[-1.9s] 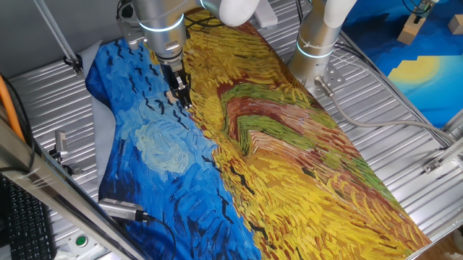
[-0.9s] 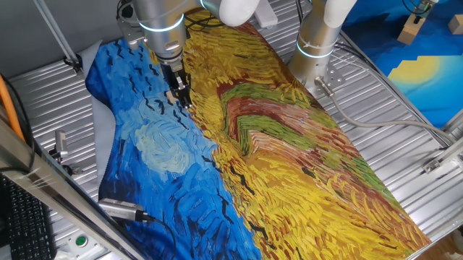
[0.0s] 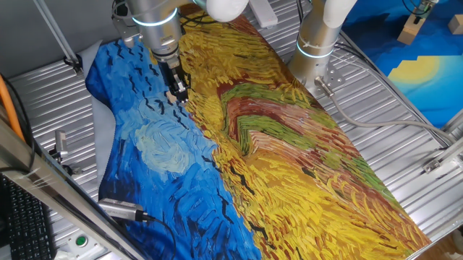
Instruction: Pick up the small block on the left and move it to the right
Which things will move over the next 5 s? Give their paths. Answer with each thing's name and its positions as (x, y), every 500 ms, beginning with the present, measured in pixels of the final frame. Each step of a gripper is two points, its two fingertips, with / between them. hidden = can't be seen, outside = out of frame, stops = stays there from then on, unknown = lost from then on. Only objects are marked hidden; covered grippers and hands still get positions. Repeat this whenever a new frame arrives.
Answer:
gripper: (183, 104)/(175, 92) (179, 98)/(179, 98) (180, 98)/(180, 98) (175, 99)/(175, 99) (167, 101)/(167, 101) (163, 102)/(163, 102) (160, 93)/(160, 93) stops

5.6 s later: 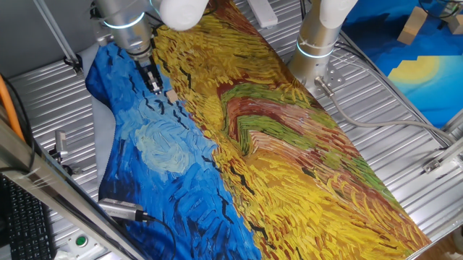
gripper: (158, 95)/(158, 95) (158, 95)/(158, 95) (163, 86)/(163, 86) (167, 81)/(167, 81) stops

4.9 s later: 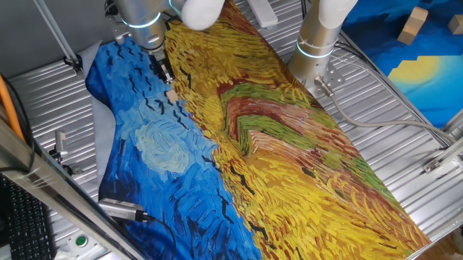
gripper: (168, 83)/(168, 83) (168, 85)/(168, 85) (167, 88)/(167, 88) (167, 91)/(167, 91) (168, 92)/(167, 90) (170, 96)/(165, 88) (171, 97)/(166, 90) (172, 98)/(168, 91) (172, 100)/(168, 93) (172, 99)/(169, 94) (171, 96)/(168, 92)

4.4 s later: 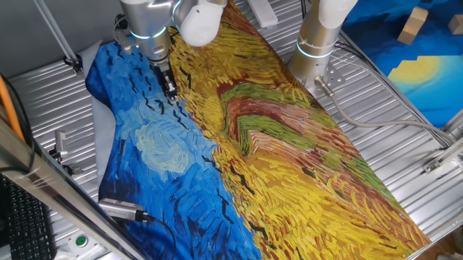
small wooden block: (172, 96) (171, 95) (171, 100) (170, 103) (170, 113) (171, 123) (173, 134) (173, 144) (171, 153) (170, 160) (171, 160)
gripper: (172, 99)/(169, 94) (171, 97)/(168, 92) (171, 98)/(168, 93) (170, 106)/(167, 101) (170, 113)/(167, 108) (171, 126)/(168, 120) (173, 136)/(170, 129) (174, 145)/(172, 139) (175, 156)/(173, 149) (172, 160)/(170, 153) (172, 160)/(170, 153)

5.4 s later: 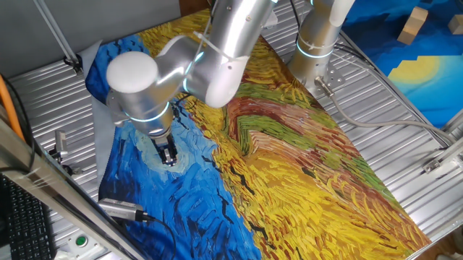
small wooden block: (171, 161) (171, 158) (173, 167) (176, 176) (177, 179) (177, 180) (177, 182) (178, 183) stops
gripper: (171, 161)/(169, 154) (172, 160)/(170, 153) (174, 167)/(172, 160) (177, 177)/(175, 170) (177, 177)/(175, 170) (177, 179)/(175, 172) (178, 181)/(176, 174) (179, 182)/(177, 175) (179, 183)/(177, 176) (179, 184)/(176, 176) (179, 186)/(174, 170)

